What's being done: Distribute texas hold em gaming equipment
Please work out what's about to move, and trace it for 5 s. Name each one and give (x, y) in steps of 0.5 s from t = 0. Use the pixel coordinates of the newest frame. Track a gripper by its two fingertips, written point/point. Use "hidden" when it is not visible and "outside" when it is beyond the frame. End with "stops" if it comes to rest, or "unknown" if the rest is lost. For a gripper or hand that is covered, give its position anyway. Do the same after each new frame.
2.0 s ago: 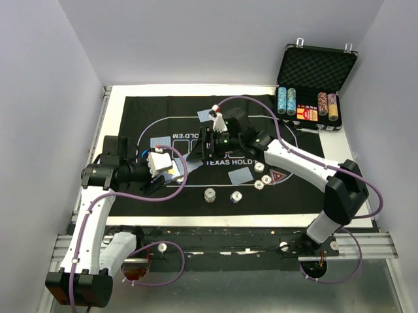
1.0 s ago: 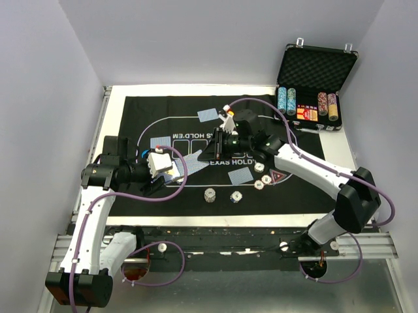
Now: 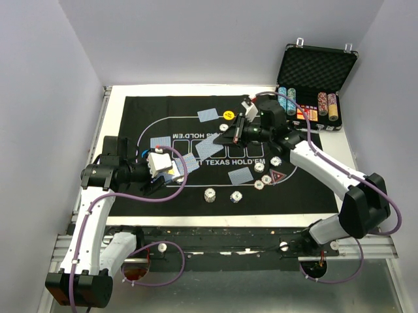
blue-backed playing card: (210, 147) (194, 131) (163, 139) (160, 139) (166, 141) stops
robot's right gripper: (214, 142)/(214, 142) (199, 128)/(199, 128) (168, 136)/(168, 136) (161, 134)/(163, 136) (164, 134)/(175, 140) (175, 120)/(187, 127) (199, 130)/(211, 137) (203, 142)/(213, 146) (189, 159)/(198, 162) (190, 159)/(194, 160) (194, 158)/(195, 159)

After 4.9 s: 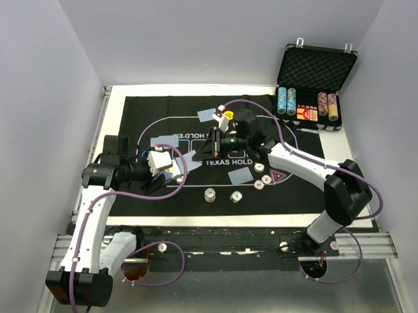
blue-backed playing card: (189, 162) (194, 157) (198, 153) (204, 140) (206, 115) stops
robot's right gripper: (193, 159)/(194, 159) (198, 155)/(199, 156) (205, 149)/(205, 149) (212, 135)/(212, 135) (211, 112)/(211, 112) (211, 112)/(211, 112) (211, 107)/(219, 113) (214, 97)/(225, 103) (187, 155)/(199, 155) (191, 159)/(198, 161) (194, 155)/(197, 156)

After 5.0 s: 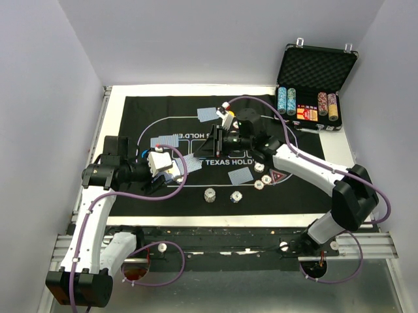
blue-backed playing card with many black pips: (189, 164) (190, 165) (199, 154) (204, 156) (206, 156) (206, 156) (206, 158) (198, 174) (197, 178) stops
robot's right gripper: (194, 155)/(197, 156) (200, 160)/(200, 160) (211, 148)/(211, 148) (234, 145)/(234, 145) (236, 158)/(243, 162) (212, 149)/(224, 151) (200, 147)/(211, 148) (195, 173)/(206, 171) (206, 164)/(218, 163) (200, 153)/(209, 154) (186, 162)/(193, 162)

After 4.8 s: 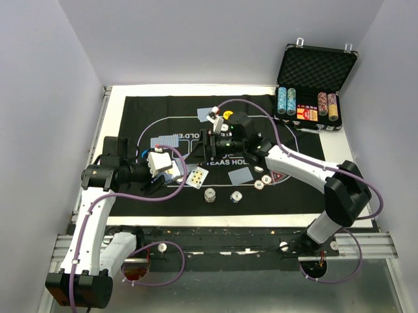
blue-backed playing card: (185, 164) (186, 163) (189, 162) (195, 161) (200, 161) (206, 158) (225, 158) (243, 172) stops
robot's right gripper: (186, 161)/(195, 160) (188, 162)/(192, 162) (195, 162)/(196, 162) (202, 160)/(202, 160) (207, 160)/(207, 160) (215, 154)/(215, 154) (236, 154)/(236, 154) (249, 170)/(249, 170) (253, 164)/(262, 168) (214, 164)/(224, 164) (199, 161)/(209, 161)

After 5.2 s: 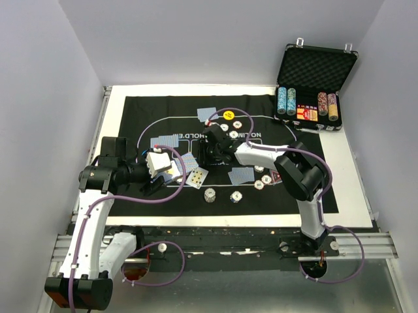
blue-backed playing card with many black pips: (197, 177) (195, 186) (187, 191) (178, 193) stops
robot's right gripper: (197, 162)/(206, 161) (195, 176)/(203, 174) (192, 191)/(200, 189) (181, 198)/(187, 195) (189, 179)/(199, 174) (203, 165)/(216, 162) (186, 160)/(195, 160) (181, 169)/(187, 169) (188, 168)/(192, 168) (192, 164)/(194, 164) (198, 162)/(198, 162)

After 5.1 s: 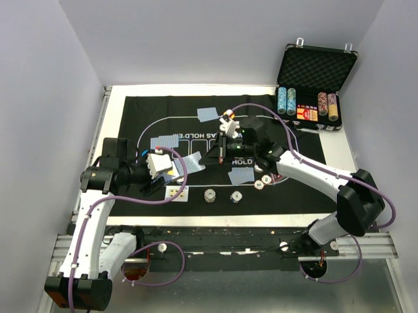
blue-backed playing card with few black pips: (192, 164) (204, 156) (210, 135) hidden (199, 138) (199, 140) hidden (197, 142) stops
robot's right gripper: (200, 161)/(200, 161) (212, 154)/(212, 154) (214, 135)/(214, 135) (209, 132)/(209, 132) (198, 140)/(198, 140) (190, 151)/(195, 145) (197, 153)/(206, 146) (199, 137)/(213, 133) (187, 168)/(196, 167) (182, 172)/(188, 173) (184, 170)/(186, 170)

